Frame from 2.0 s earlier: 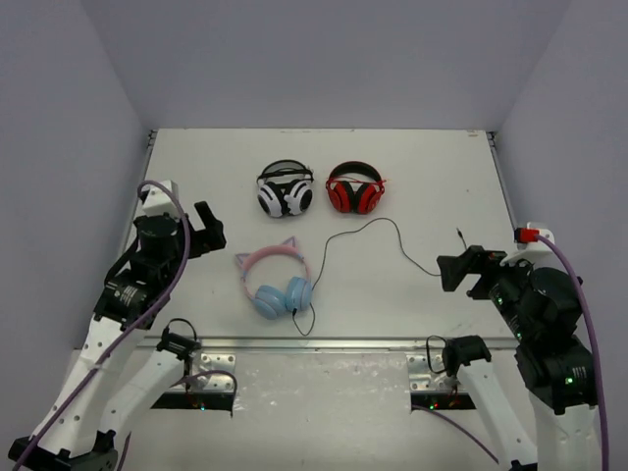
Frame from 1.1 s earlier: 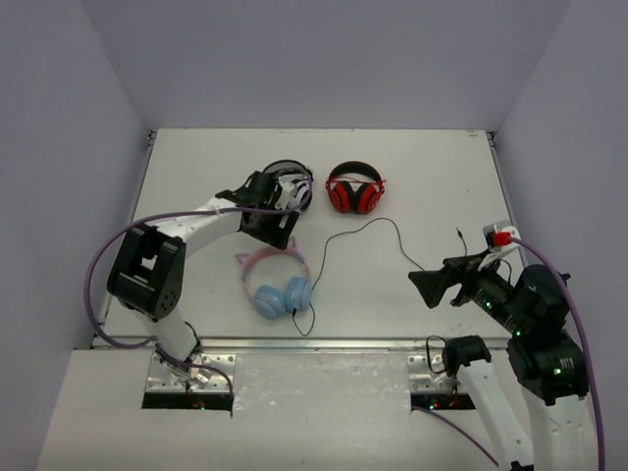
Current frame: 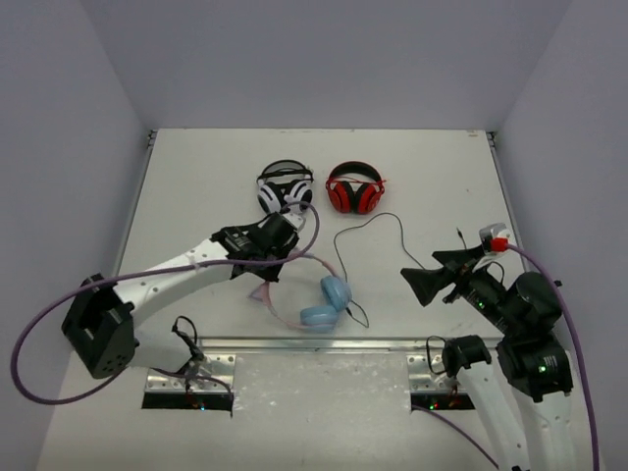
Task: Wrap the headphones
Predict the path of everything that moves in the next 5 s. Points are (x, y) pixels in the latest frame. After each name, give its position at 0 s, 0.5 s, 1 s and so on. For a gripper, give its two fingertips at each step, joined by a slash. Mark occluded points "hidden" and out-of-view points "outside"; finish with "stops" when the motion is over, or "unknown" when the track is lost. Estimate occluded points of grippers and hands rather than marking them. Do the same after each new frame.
pink and blue cat-ear headphones: (306, 291) (286, 224) (270, 189) (255, 184) (296, 234) (316, 263) (333, 287) (327, 271) (318, 241) (304, 178) (297, 121)
robot's left gripper: (270, 271)/(273, 272) (236, 206)/(240, 206) (222, 191)/(227, 191) (187, 167)/(193, 166) (251, 223)/(255, 225) (308, 256)/(310, 259) (304, 248)/(307, 252) (295, 239)/(298, 242) (278, 207)/(281, 210) (237, 146)/(242, 145) (238, 123)/(243, 121)
robot's right gripper: (403, 268)/(432, 252) (354, 268)/(365, 243) (321, 252)/(328, 239) (343, 248)/(343, 247) (396, 203)/(397, 203) (364, 223)/(365, 222) (352, 227)/(353, 226) (342, 227)/(344, 225) (310, 229)/(310, 228) (299, 246)/(299, 244) (306, 281)/(306, 281)

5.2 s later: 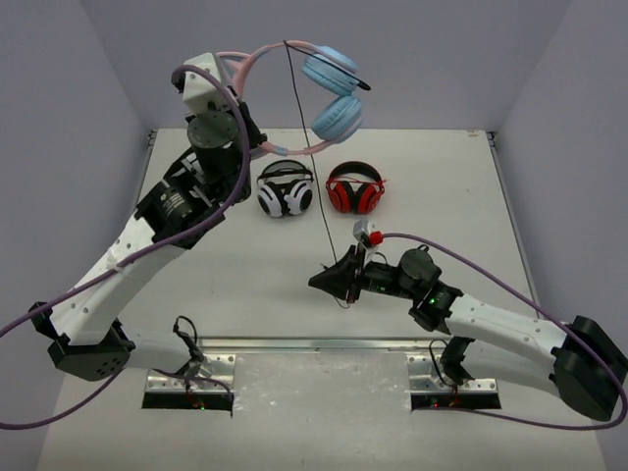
pink and blue cat-ear headphones: (294, 100) (302, 111) (290, 146) (305, 208) (320, 242) (335, 268) (342, 255) (327, 253) (308, 229) (296, 165) (291, 129)
robot's left gripper: (238, 105)/(243, 103) (250, 122)/(255, 120) (234, 155)/(238, 154) (255, 205)/(258, 204) (267, 234)/(271, 235) (296, 249)/(299, 251) (296, 235)/(300, 237) (279, 233)/(283, 234) (252, 194)/(256, 196) (231, 140)/(235, 140) (219, 121)/(225, 119)
robot's right gripper: (308, 281)/(308, 281) (312, 278)/(312, 277) (316, 271)/(316, 270) (298, 231)/(299, 230) (317, 229)/(317, 228) (350, 205)/(350, 204) (371, 187)/(372, 186) (356, 186)/(356, 185) (322, 200)/(322, 199) (284, 217)/(284, 217) (277, 247)/(277, 246)

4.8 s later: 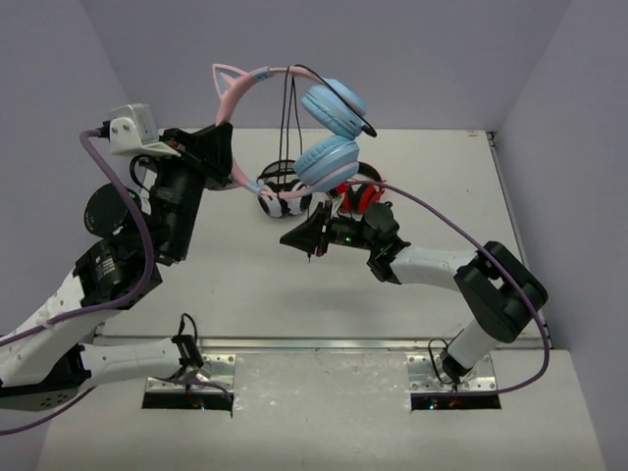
pink and blue cat-ear headphones: (294, 132) (283, 121) (283, 157) (292, 217) (312, 270) (318, 275) (315, 275) (309, 262) (305, 263) (310, 270) (333, 294)
robot's left gripper: (222, 123)/(227, 122) (212, 118)/(217, 116) (221, 146)/(225, 144) (238, 222)/(242, 222) (271, 247)/(275, 248) (283, 257)/(287, 259) (272, 249)/(276, 250) (265, 234)/(269, 235) (264, 232)/(268, 234) (269, 233)/(273, 235) (313, 255)/(316, 258)
robot's right gripper: (280, 238)/(280, 238) (263, 277)/(263, 276) (256, 282)/(257, 281) (280, 278)/(281, 277) (308, 265)/(308, 264) (332, 236)/(332, 235) (338, 223)/(338, 220) (343, 216)/(344, 214) (346, 216)/(348, 211) (379, 200)/(388, 192) (361, 202)/(384, 191)

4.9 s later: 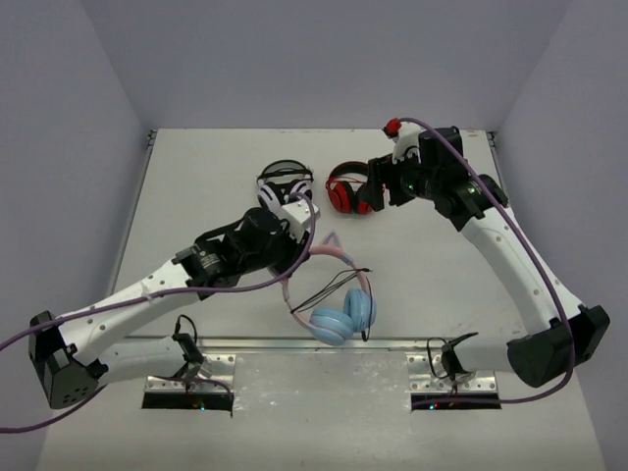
pink and blue cat-ear headphones: (331, 292) (357, 304) (363, 302) (366, 296) (370, 289) (372, 282) (394, 227) (421, 209) (423, 203) (425, 195) (427, 187)
robot's left gripper: (306, 252)/(309, 255) (347, 259)/(349, 262) (358, 257)/(360, 261) (362, 251)/(363, 255) (365, 245)/(367, 249) (355, 204)/(374, 221) (278, 209)/(317, 215) (230, 238)/(269, 248) (250, 249)/(285, 265) (257, 252)/(290, 270) (261, 254)/(292, 274)
robot's right gripper: (361, 196)/(385, 185) (366, 245)/(387, 232) (376, 259)/(399, 246) (383, 270)/(397, 263) (394, 262)/(397, 261) (397, 258)/(400, 257) (423, 218)/(426, 218) (447, 197)/(449, 197) (447, 191)/(449, 190) (453, 179)/(456, 179) (457, 168)/(460, 167)

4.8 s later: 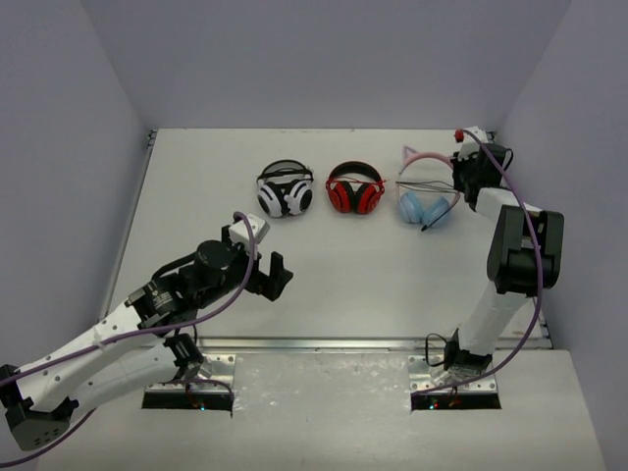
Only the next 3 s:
robot's left gripper: (259, 253)/(291, 273) (262, 255)/(293, 275) (262, 255)/(293, 275) (260, 254)/(292, 273) (263, 255)/(293, 275) (261, 253)/(292, 272) (231, 239)/(268, 248)
robot's right gripper: (455, 174)/(458, 174) (453, 173)/(457, 172) (447, 169)/(451, 168) (443, 169)/(448, 166) (443, 164)/(456, 160) (433, 165)/(461, 160) (429, 165)/(456, 167)

